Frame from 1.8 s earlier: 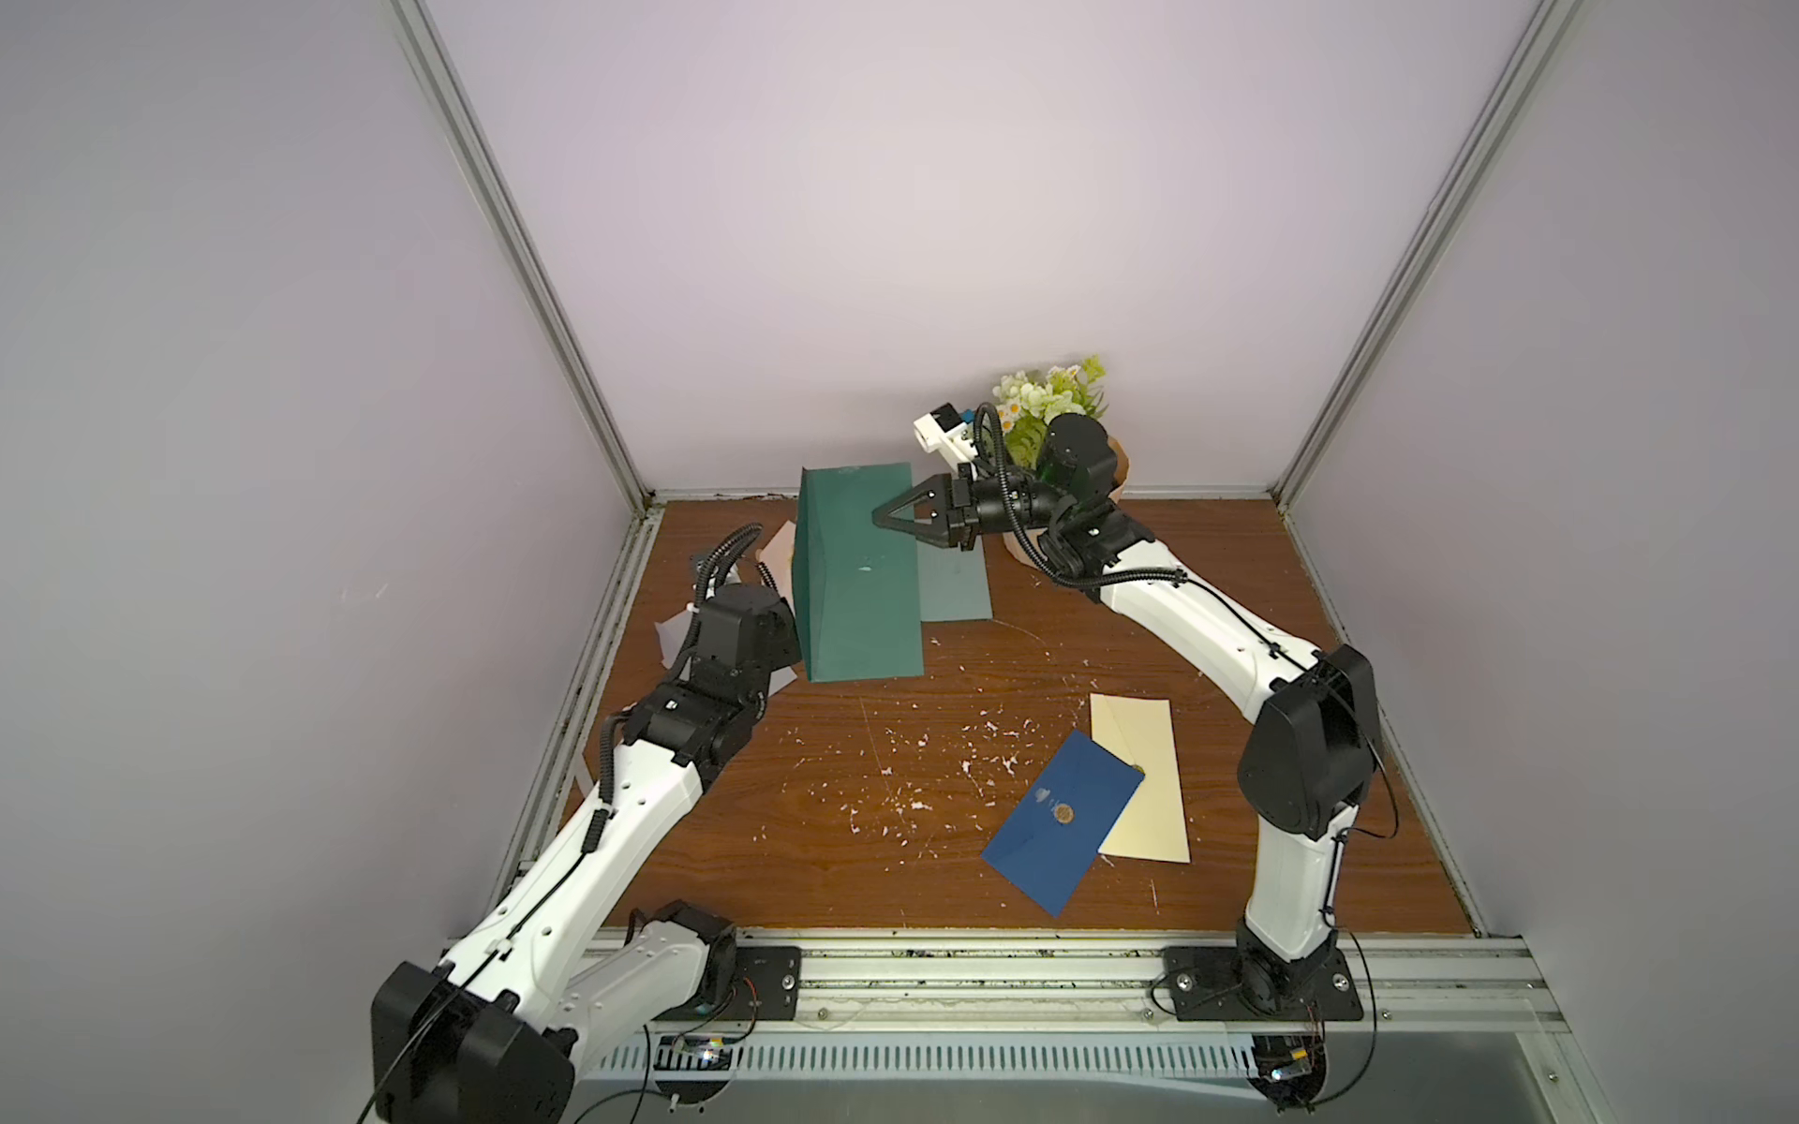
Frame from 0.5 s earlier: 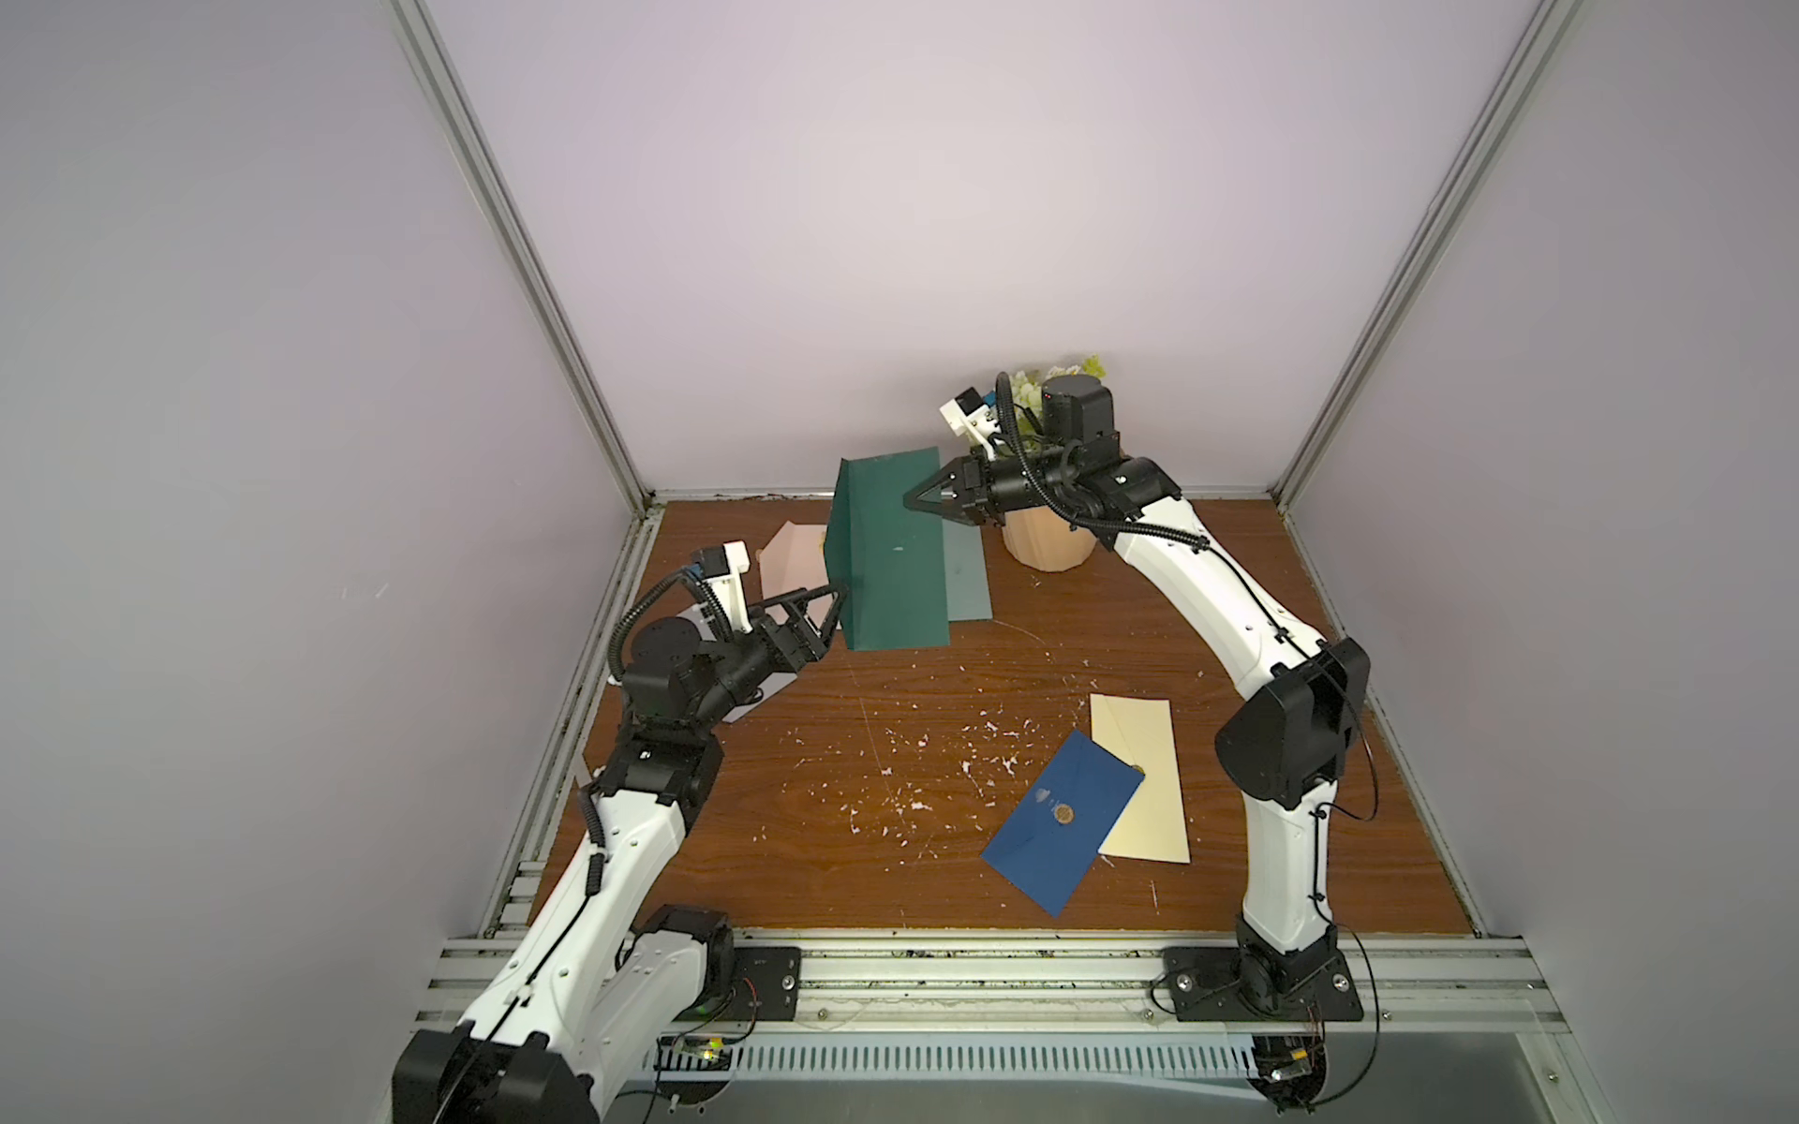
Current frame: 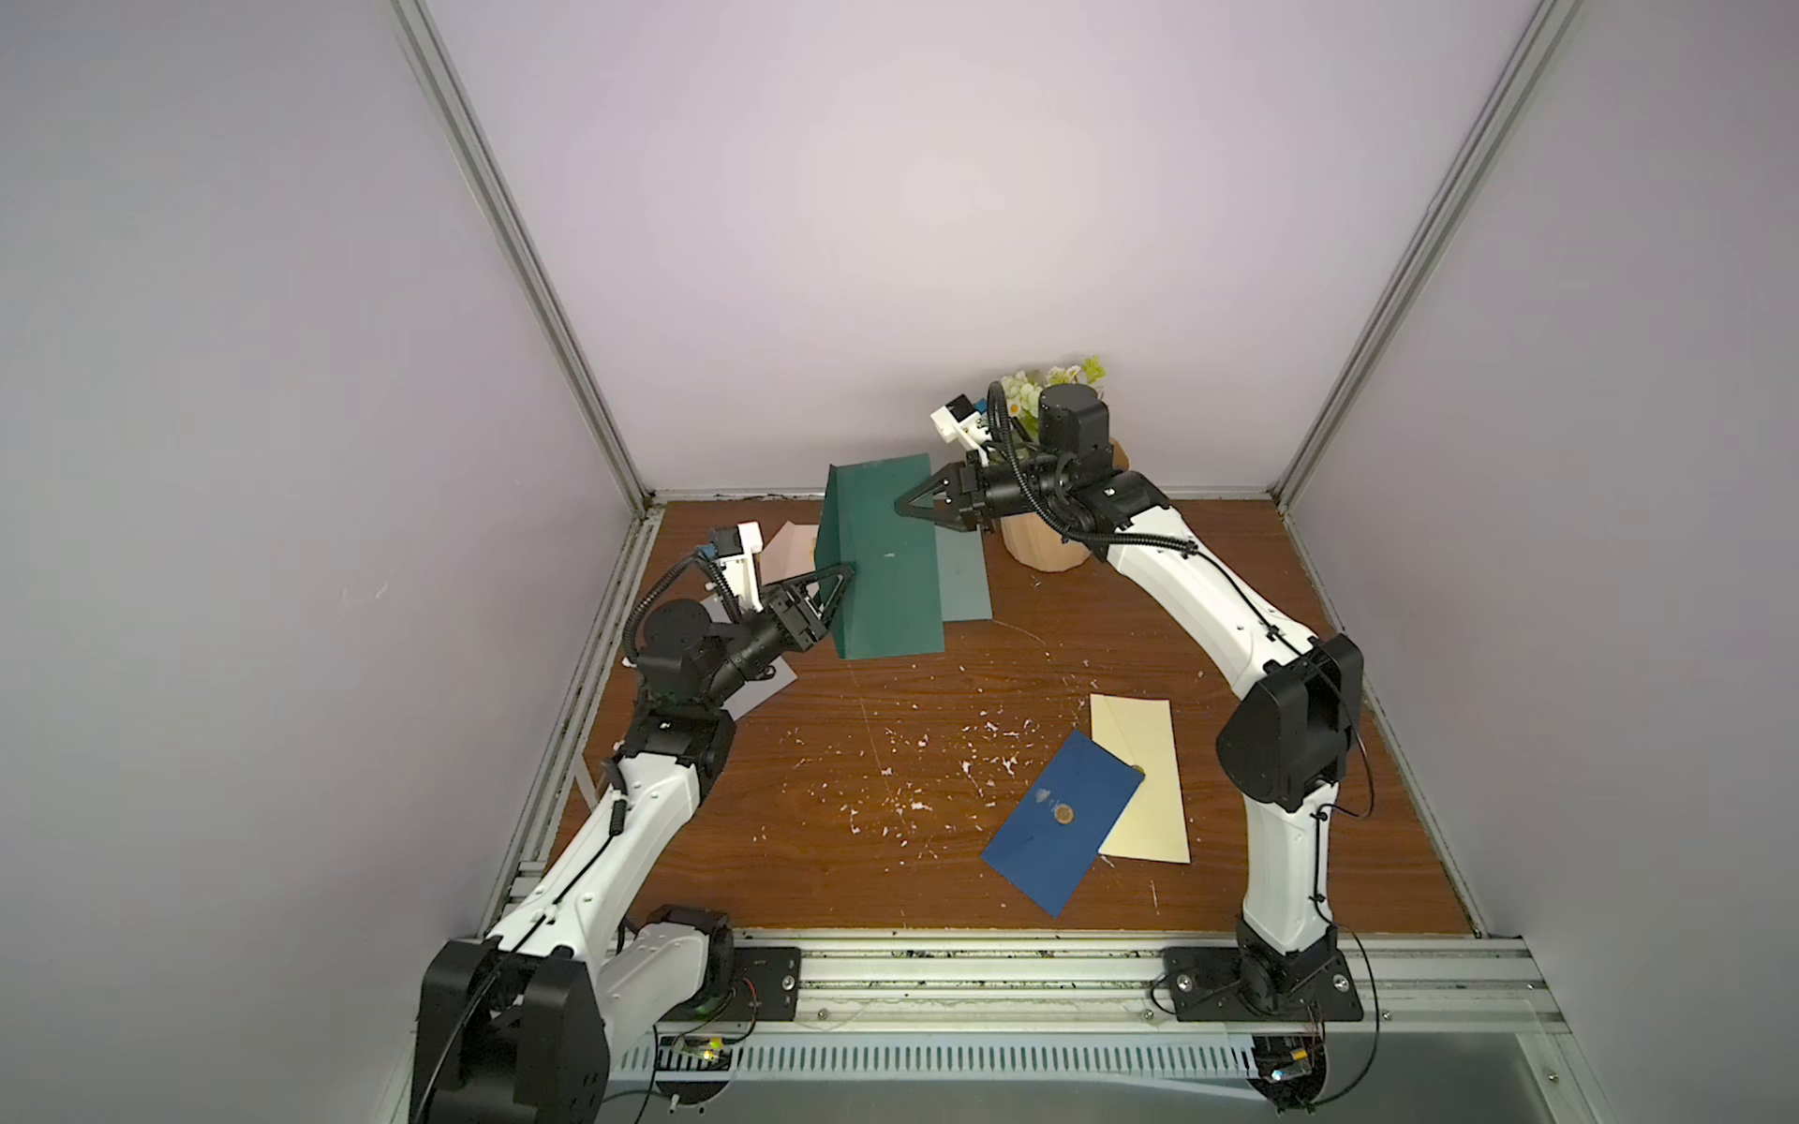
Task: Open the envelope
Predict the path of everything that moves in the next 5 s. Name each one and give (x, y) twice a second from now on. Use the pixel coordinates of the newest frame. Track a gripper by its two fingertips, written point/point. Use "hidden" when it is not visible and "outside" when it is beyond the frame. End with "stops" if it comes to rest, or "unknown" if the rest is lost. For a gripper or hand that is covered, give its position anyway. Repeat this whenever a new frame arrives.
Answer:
dark green envelope: (883, 556) (880, 552) (880, 549) (878, 554) (873, 586) (871, 652) (898, 680) (925, 708) stops
robot's left gripper: (838, 576)/(853, 574) (842, 561)/(849, 562) (855, 551)/(855, 551) (858, 540)/(858, 540) (857, 569)/(857, 569) (853, 660)/(853, 660) (865, 711)/(865, 711) (904, 719)/(904, 719) (908, 707)/(919, 692) (873, 695)/(895, 675) (819, 662)/(851, 637)
robot's right gripper: (897, 501)/(897, 501) (898, 496)/(898, 497) (898, 490)/(902, 499) (882, 497)/(889, 514) (892, 496)/(909, 511) (944, 468)/(968, 480) (945, 504)/(971, 516) (957, 496)/(983, 507) (963, 510)/(990, 521) (993, 584)/(994, 584) (1032, 768)/(1033, 768)

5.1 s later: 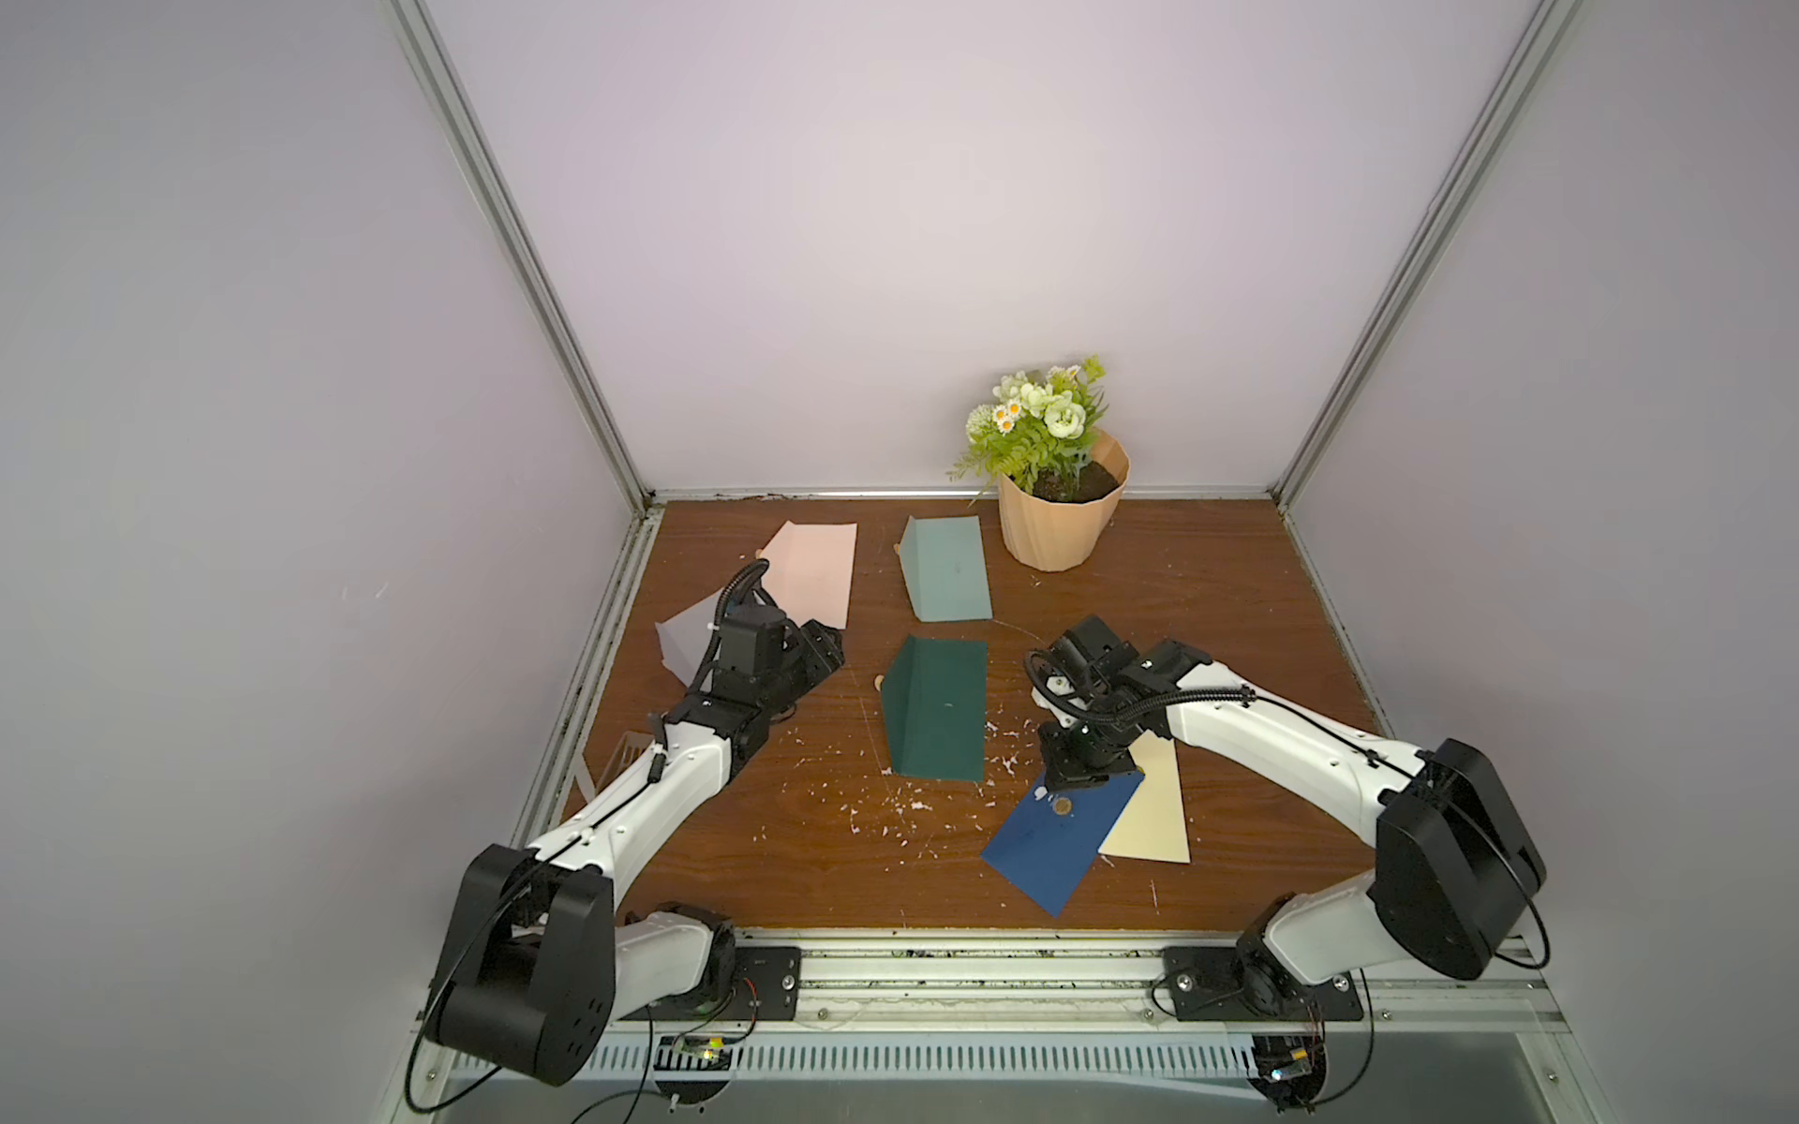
robot's left gripper: (811, 663)/(844, 638) (808, 664)/(842, 638) (778, 671)/(812, 642) (774, 675)/(808, 645) (768, 679)/(803, 648) (733, 693)/(770, 653) (699, 727)/(732, 671) (674, 688)/(704, 640) (670, 681)/(708, 636) (671, 702)/(704, 664) (689, 685)/(701, 673)
robot's right gripper: (1044, 782)/(1046, 782) (1052, 803)/(1052, 803) (1052, 806)/(1053, 805) (1049, 786)/(1050, 785) (1063, 817)/(1064, 817) (1058, 794)/(1059, 794) (1027, 677)/(1043, 674) stops

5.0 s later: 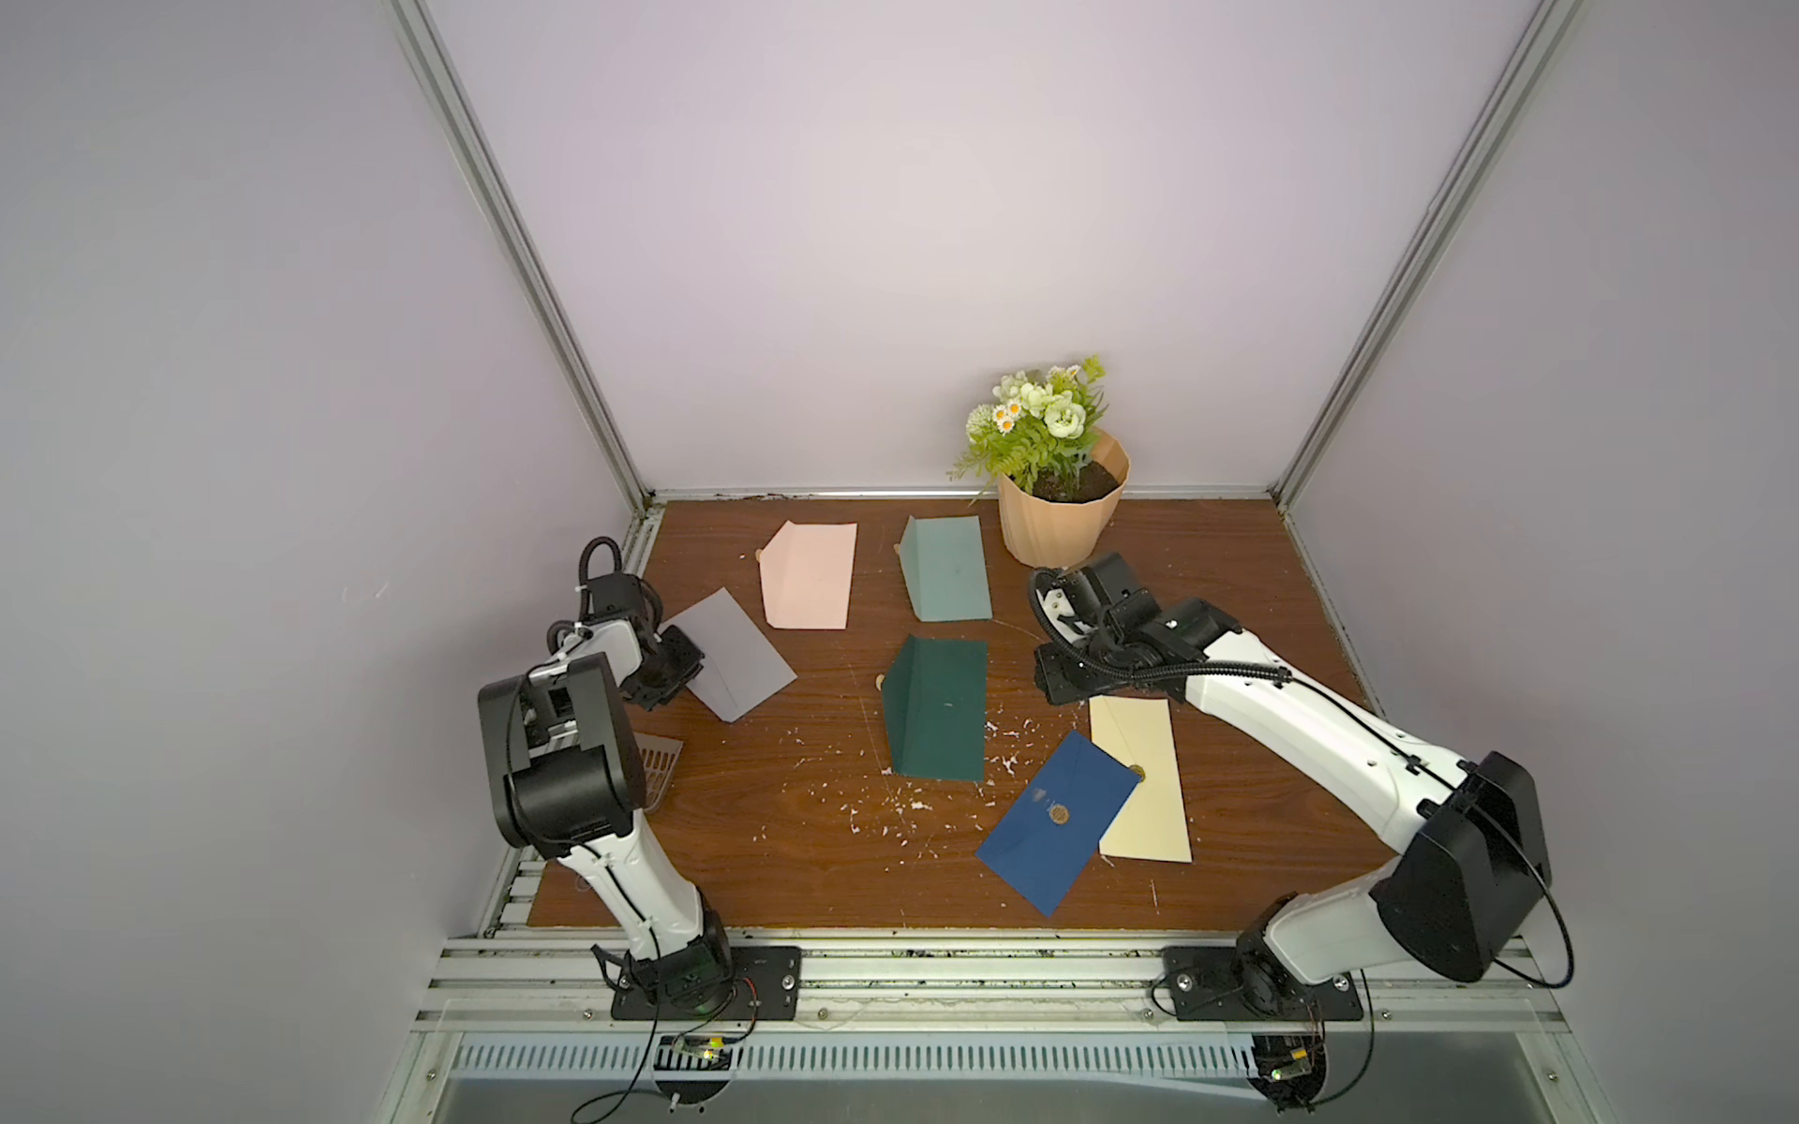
grey envelope: (725, 652) (728, 659) (741, 677) (743, 687) (756, 700) (784, 719) stops
robot's left gripper: (689, 685)/(701, 673) (697, 681)/(697, 681) (719, 681)/(719, 681) (706, 692)/(706, 692) (733, 698)/(733, 698) (751, 725)/(751, 725) stops

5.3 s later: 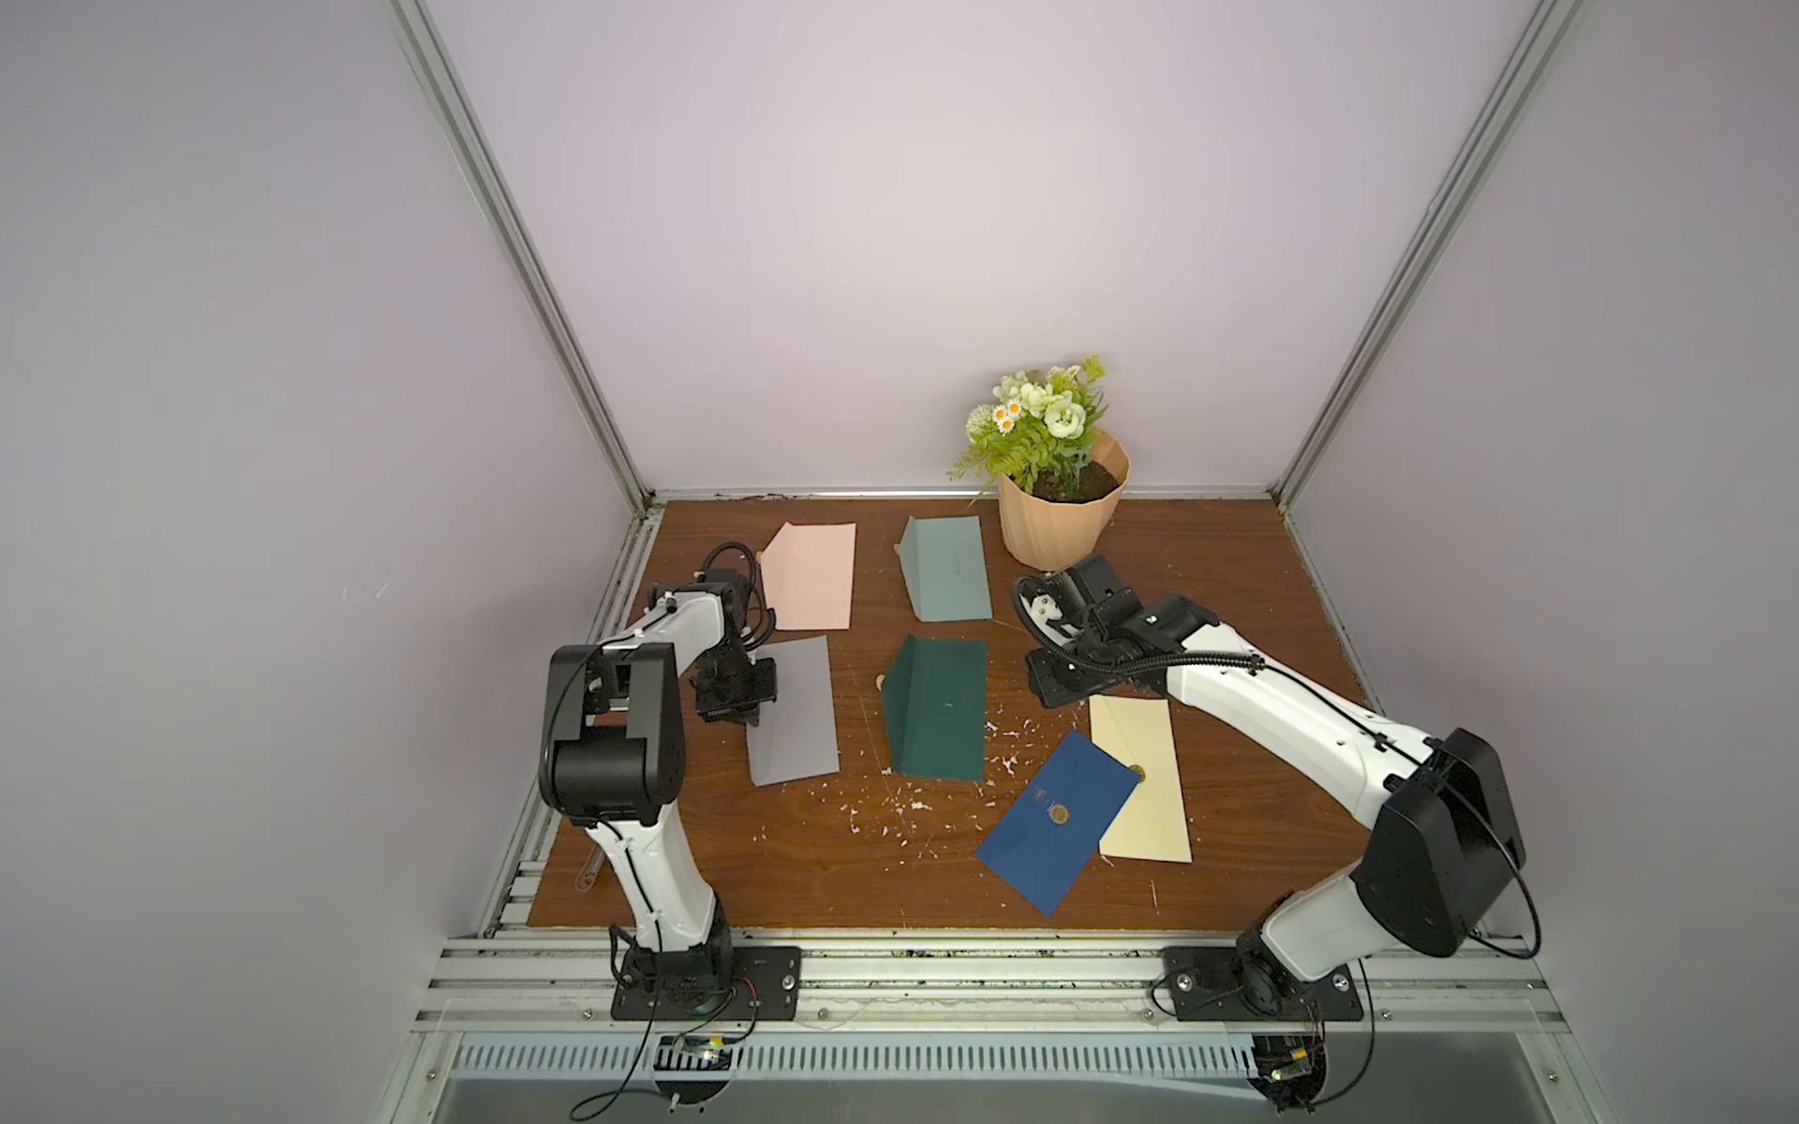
robot's left gripper: (762, 725)/(762, 725) (759, 708)/(759, 708) (773, 713)/(773, 713) (749, 723)/(788, 718) (728, 686)/(771, 680) (831, 630)/(861, 631) (955, 646)/(984, 648) (978, 679)/(1004, 680) (981, 696)/(1005, 696) (975, 708)/(999, 710) (991, 714)/(1014, 716)
robot's right gripper: (1029, 684)/(1042, 678) (1027, 687)/(1040, 681) (1026, 688)/(1039, 683) (1025, 689)/(1038, 684) (1026, 692)/(1039, 687) (1027, 694)/(1044, 688) (1076, 746)/(1098, 747) (1101, 803)/(1123, 814) (1117, 818)/(1137, 832) (1170, 825)/(1195, 849) (1142, 739)/(1170, 759)

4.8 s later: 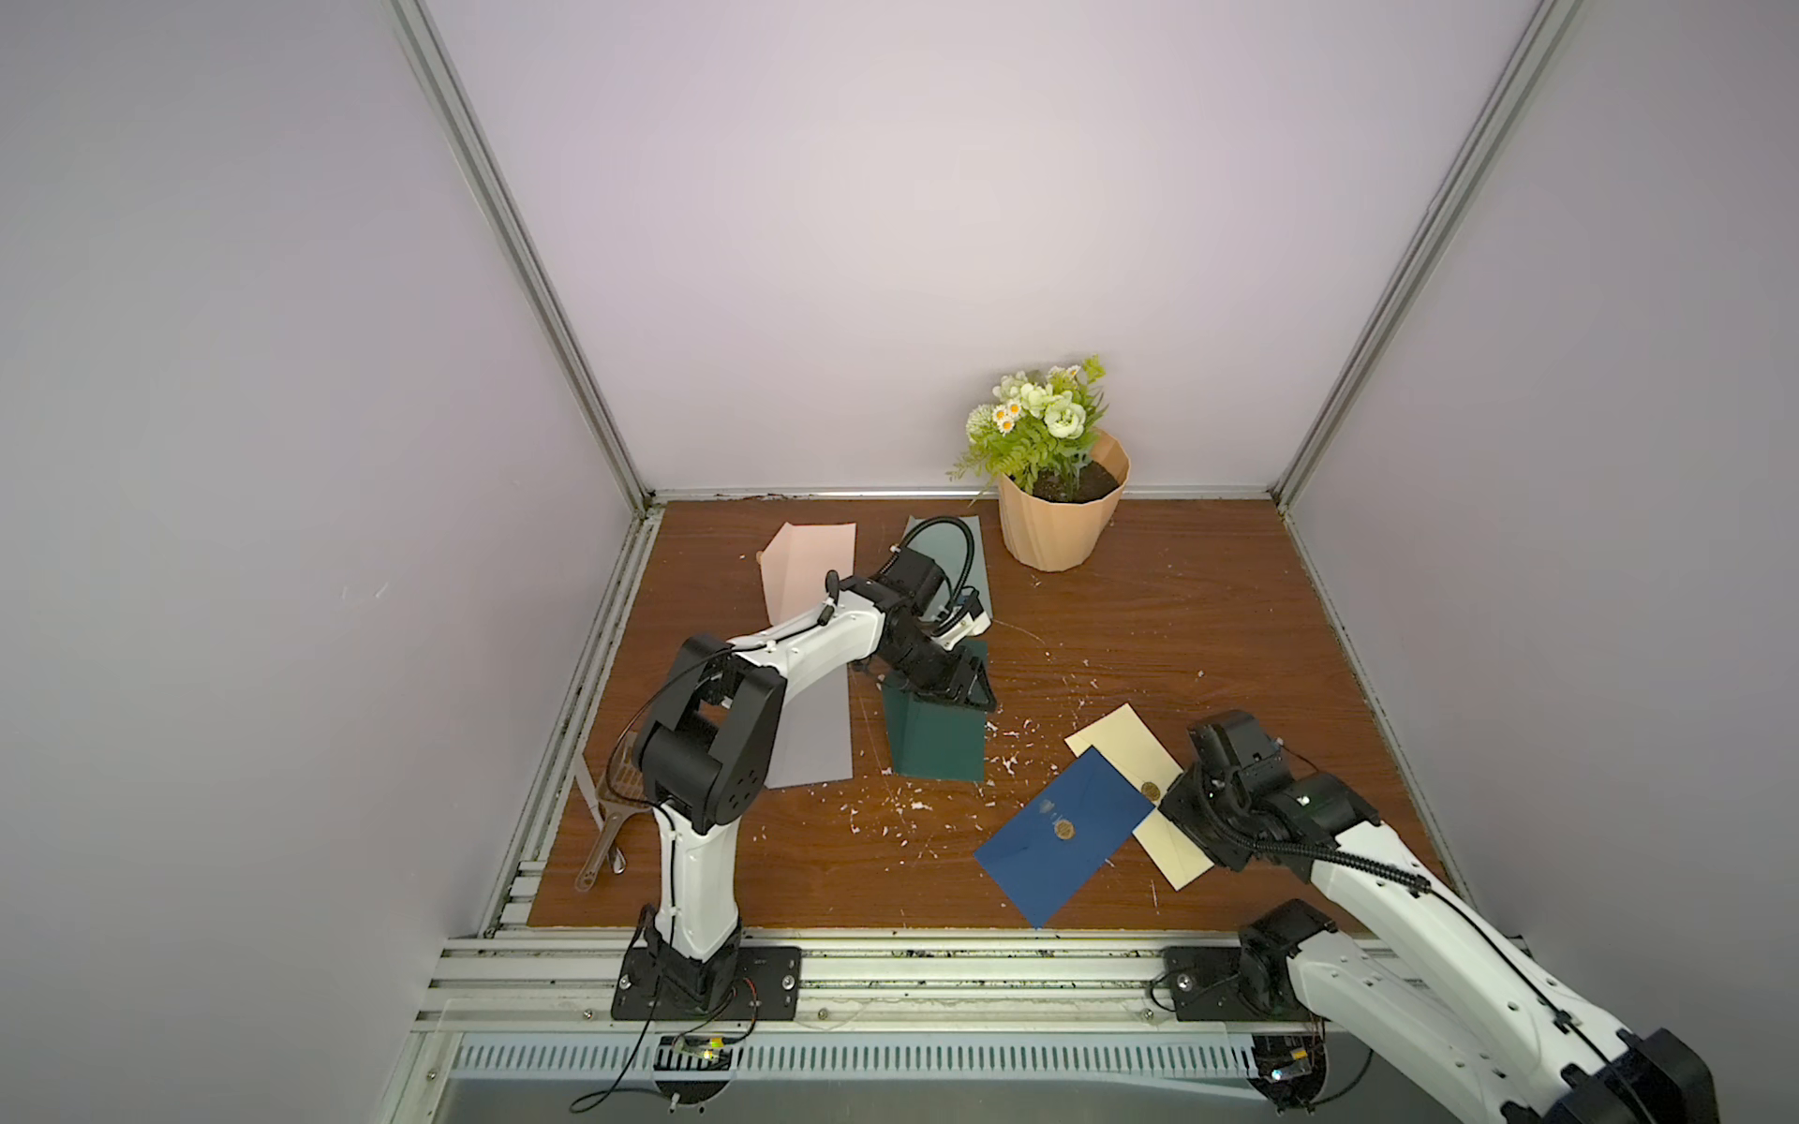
navy blue envelope: (1062, 835) (1063, 834) (1064, 833) (1065, 832) (1072, 816) (1080, 805) stops
cream envelope: (1150, 792) (1150, 791) (1150, 789) (1150, 787) (1178, 782) (1201, 786) (1203, 784) (1203, 785) (1204, 788) (1213, 791) (1234, 786)
robot's left gripper: (976, 708)/(1000, 710) (1036, 779)/(1056, 785) (1028, 812)/(1048, 817) (1033, 837)/(1053, 841) (1045, 825)/(1065, 827) (1053, 816)/(1073, 818) stops
robot's right gripper: (1169, 800)/(1196, 824) (1111, 740)/(1138, 756) (1098, 736)/(1124, 751) (1106, 727)/(1132, 742) (1156, 719)/(1182, 737) (1227, 736)/(1254, 756) (1196, 707)/(1222, 725) (1104, 744)/(1128, 759) (1110, 775)/(1135, 793) (1141, 785)/(1170, 805) (1156, 761)/(1186, 781)

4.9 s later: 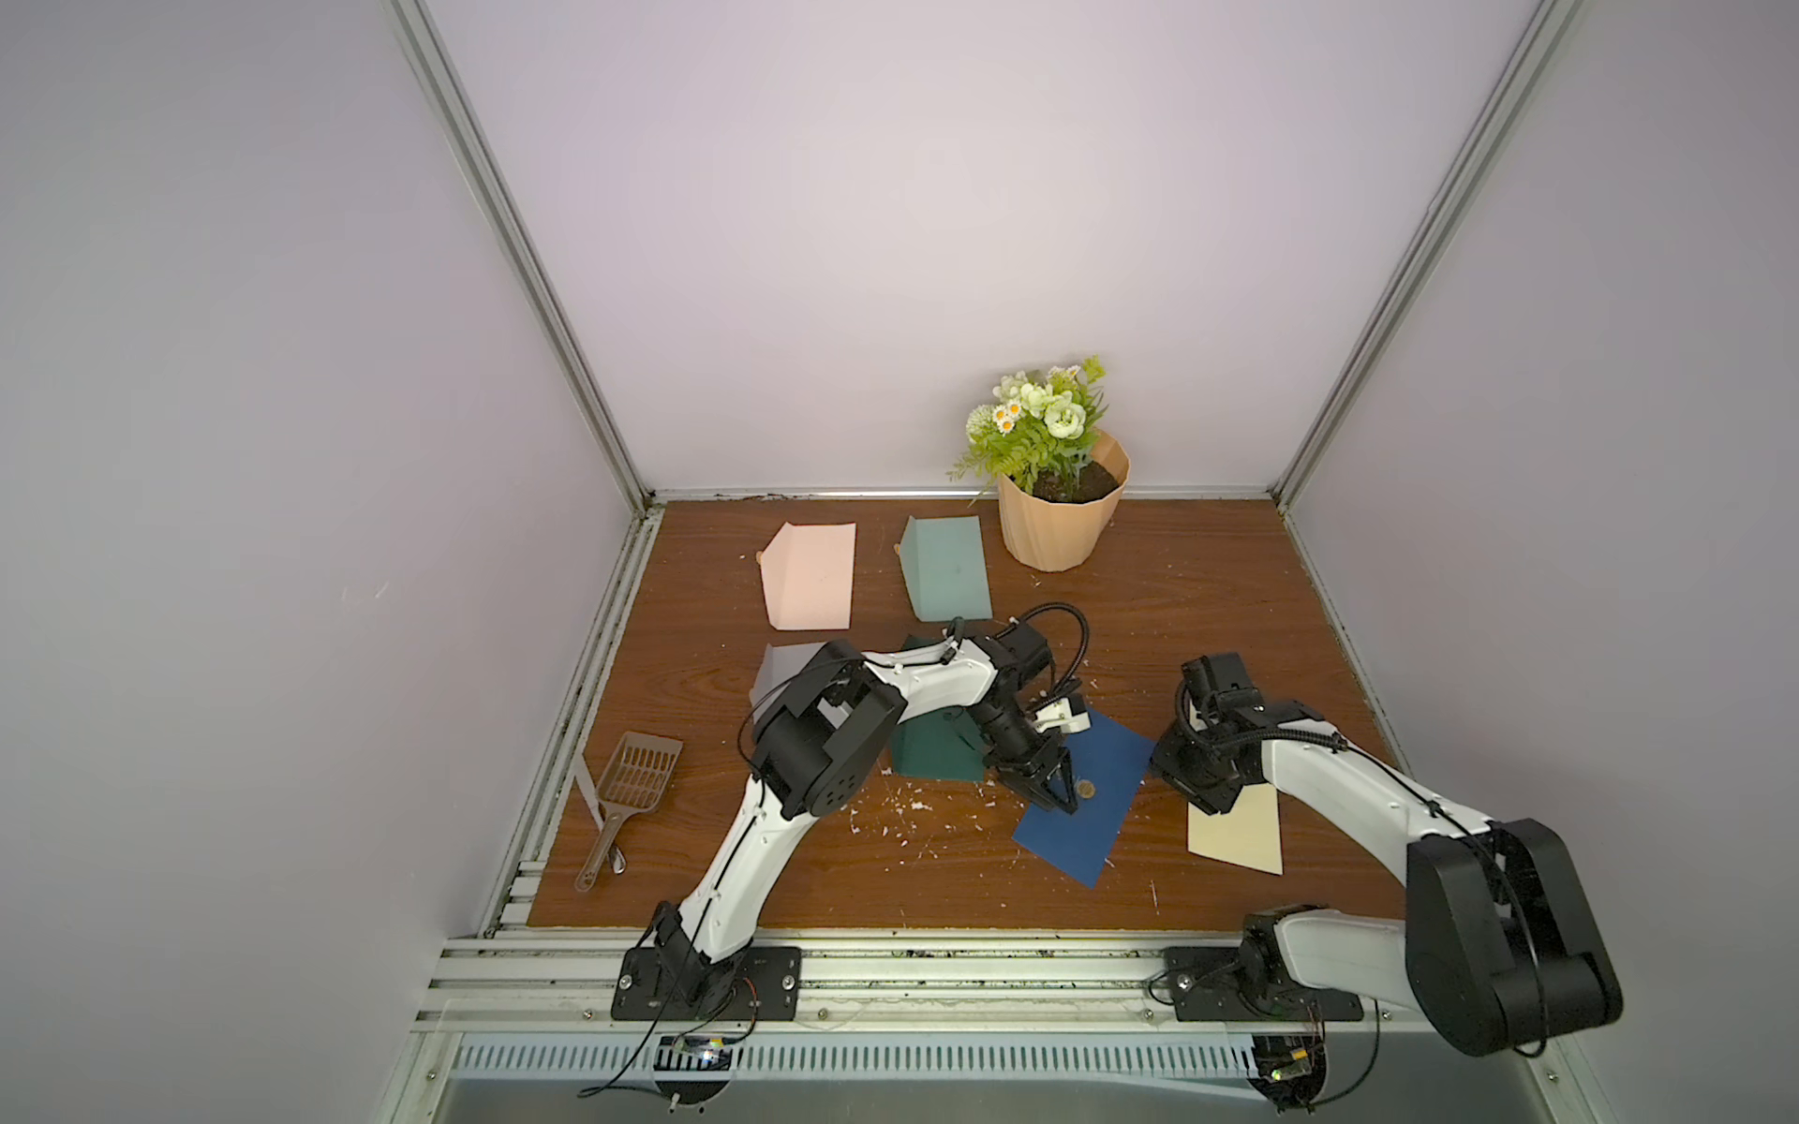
robot's left gripper: (1056, 810)/(1077, 813) (1056, 807)/(1076, 811) (1059, 760)/(1080, 768) (1048, 773)/(1068, 780) (1049, 772)/(1070, 779) (1052, 774)/(1073, 779) (1053, 774)/(1074, 778) (1055, 766)/(1076, 768) (1048, 712)/(1072, 718) (1078, 774)/(1105, 788) (1066, 816)/(1093, 830)
robot's right gripper: (1156, 767)/(1186, 787) (1165, 762)/(1196, 783) (1138, 735)/(1170, 757) (1130, 718)/(1159, 737) (1134, 726)/(1160, 744) (1110, 732)/(1129, 748) (1110, 736)/(1131, 755) (1123, 719)/(1149, 738) (1134, 714)/(1163, 733) (1153, 674)/(1185, 694) (1169, 684)/(1202, 705)

